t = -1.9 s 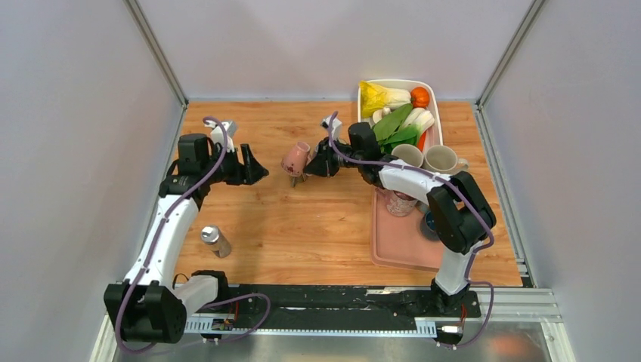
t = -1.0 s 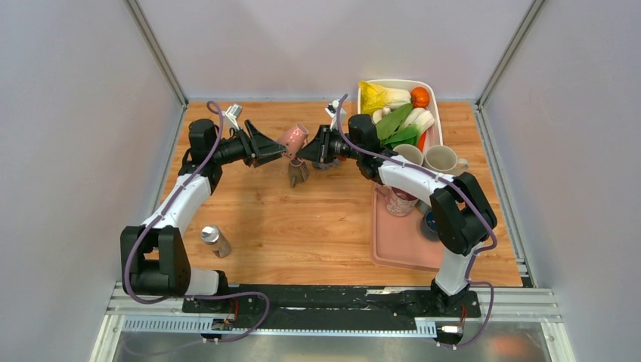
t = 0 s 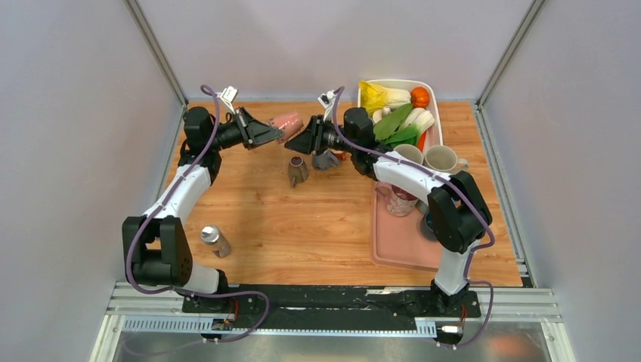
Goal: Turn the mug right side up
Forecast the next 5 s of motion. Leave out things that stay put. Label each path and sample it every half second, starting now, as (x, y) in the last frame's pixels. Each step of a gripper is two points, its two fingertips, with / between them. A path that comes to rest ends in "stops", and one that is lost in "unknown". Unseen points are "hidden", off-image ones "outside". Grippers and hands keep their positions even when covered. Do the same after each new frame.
pink mug with white interior: (286, 126) (289, 146) (291, 200) (286, 203) (285, 206) (288, 207) (288, 206) (293, 200) (296, 199) (351, 198) (375, 213)
robot's left gripper: (283, 132)/(283, 132) (287, 150)/(287, 150) (291, 208)/(291, 208) (286, 215)/(286, 215) (289, 212)/(291, 217) (275, 194)/(281, 204) (267, 211)/(274, 218) (279, 213)/(281, 214) (283, 210)/(283, 210) (334, 200)/(334, 200) (356, 214)/(356, 214)
robot's right gripper: (286, 145)/(290, 144) (322, 175)/(334, 162) (352, 196)/(363, 169) (361, 201)/(372, 173) (362, 202)/(374, 175) (363, 200)/(376, 174) (364, 200)/(377, 174) (366, 198)/(380, 172) (376, 188)/(394, 164) (398, 151)/(427, 133) (410, 134)/(443, 120)

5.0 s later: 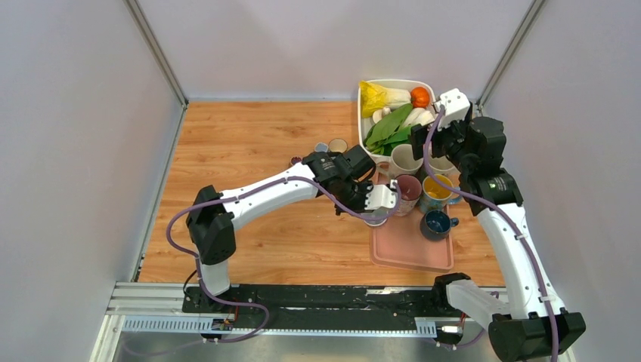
pink mug with white interior: (376, 213) (384, 215) (386, 217) (386, 218) (387, 217) (388, 216) stops
brown striped mug: (297, 171) (297, 171) (297, 171) (297, 171) (298, 173) (298, 176) (298, 178) (298, 181) (298, 183) (297, 189) (297, 189)
robot's left gripper: (356, 214)/(356, 214) (364, 213)/(364, 213) (369, 212)/(369, 212) (370, 213)/(370, 213) (374, 204)/(373, 210) (362, 196)/(360, 211) (298, 145)/(309, 159) (285, 145)/(297, 149) (291, 171)/(299, 170) (286, 180)/(298, 175) (233, 187)/(245, 179)
robot's right gripper: (410, 134)/(443, 120) (414, 128)/(447, 117) (413, 128)/(446, 118) (415, 127)/(448, 118) (416, 129)/(449, 120) (414, 132)/(446, 123) (388, 147)/(412, 132) (346, 178)/(362, 157) (340, 190)/(355, 170) (313, 199)/(327, 182) (286, 183)/(311, 174)

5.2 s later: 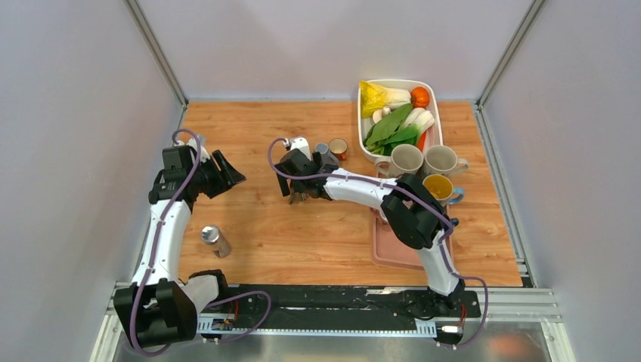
brown striped mug: (297, 189) (303, 189) (311, 186) (311, 186) (311, 185) (317, 179) (323, 177) (323, 182) (318, 187) (304, 196) (301, 201)
robot's left gripper: (231, 185)/(243, 177) (234, 183)/(245, 176) (236, 186)/(246, 179) (237, 186)/(247, 179) (235, 182)/(246, 177) (270, 164)/(281, 180) (304, 180)/(307, 198) (317, 178)/(318, 182) (310, 175)/(310, 175) (293, 195)/(293, 195) (298, 199)/(298, 199)
robot's right gripper: (289, 185)/(315, 177) (302, 195)/(325, 181) (316, 199)/(336, 184) (314, 196)/(326, 186) (320, 195)/(322, 194) (327, 185)/(327, 184) (330, 195)/(330, 195) (333, 197)/(333, 197) (347, 172)/(349, 170) (335, 204)/(338, 182) (324, 208)/(323, 191)

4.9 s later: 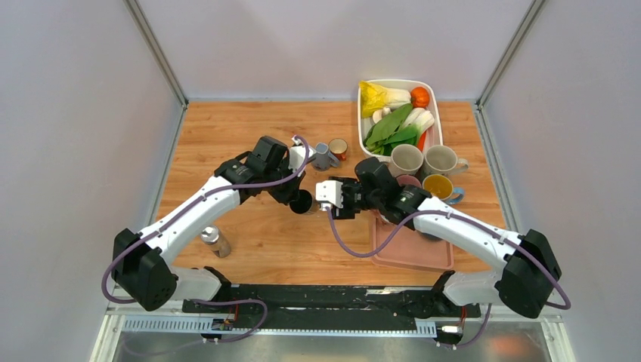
brown striped mug: (301, 201) (301, 202) (303, 205) (354, 182) (392, 202) (396, 228) (393, 237) (399, 237) (409, 232) stops
robot's left gripper: (298, 197)/(298, 197) (298, 198)/(298, 198) (293, 189)/(302, 197) (277, 154)/(289, 161) (281, 158)/(293, 164) (283, 163)/(293, 170) stops
robot's right gripper: (329, 209)/(329, 191) (318, 209)/(317, 199) (322, 205)/(322, 203) (371, 187)/(372, 186) (406, 212)/(407, 210) (413, 237)/(413, 235) (409, 243)/(409, 242) (413, 243)/(413, 241) (426, 250)/(426, 237) (434, 239)/(438, 214) (400, 246)/(402, 227)

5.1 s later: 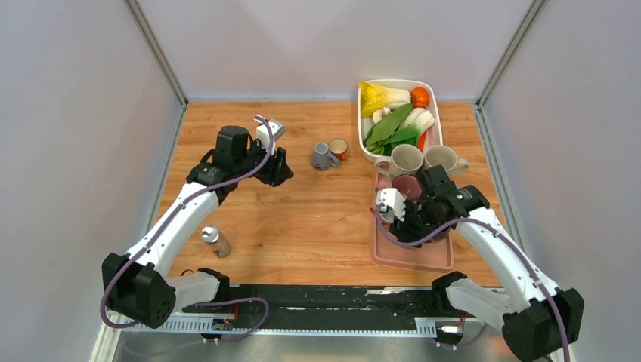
robot's left gripper: (283, 167)/(293, 174) (283, 169)/(292, 175) (283, 170)/(292, 176) (282, 170)/(292, 176) (282, 170)/(292, 176) (283, 170)/(293, 176) (283, 169)/(293, 175) (283, 170)/(293, 176) (283, 169)/(294, 176) (302, 145)/(312, 150) (314, 155)/(323, 156)
robot's right gripper: (399, 243)/(401, 227) (403, 242)/(406, 232) (405, 246)/(405, 245) (412, 246)/(411, 244) (414, 244)/(413, 241) (417, 245)/(412, 232) (412, 240)/(412, 239) (409, 239)/(410, 233) (407, 229)/(412, 212) (397, 211)/(404, 193) (392, 206)/(401, 189)

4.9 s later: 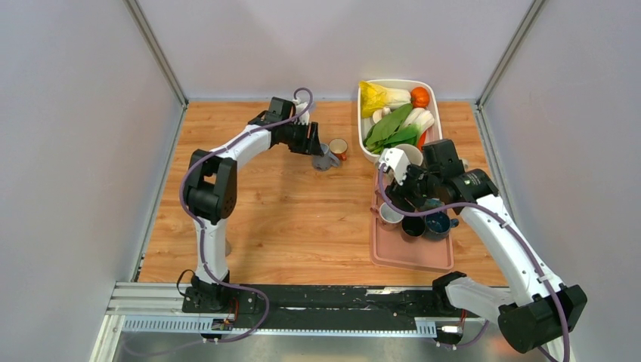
small grey mug: (324, 157) (324, 157) (324, 157) (323, 157) (319, 164) (307, 183) (302, 190) (298, 195) (291, 202) stops
robot's left gripper: (314, 153)/(324, 155) (310, 164)/(322, 163) (311, 136)/(322, 137) (311, 142)/(320, 143) (308, 153)/(315, 154) (293, 181)/(301, 182) (264, 182)/(276, 185) (241, 172)/(258, 182) (243, 174)/(259, 184) (244, 170)/(259, 179) (239, 171)/(255, 179)
robot's right gripper: (393, 205)/(401, 188) (389, 205)/(397, 188) (387, 204)/(396, 186) (387, 203)/(396, 185) (379, 201)/(387, 184) (361, 201)/(366, 182) (332, 206)/(331, 188) (314, 187)/(313, 180) (320, 212)/(319, 207) (317, 216)/(316, 200) (304, 208)/(305, 195)

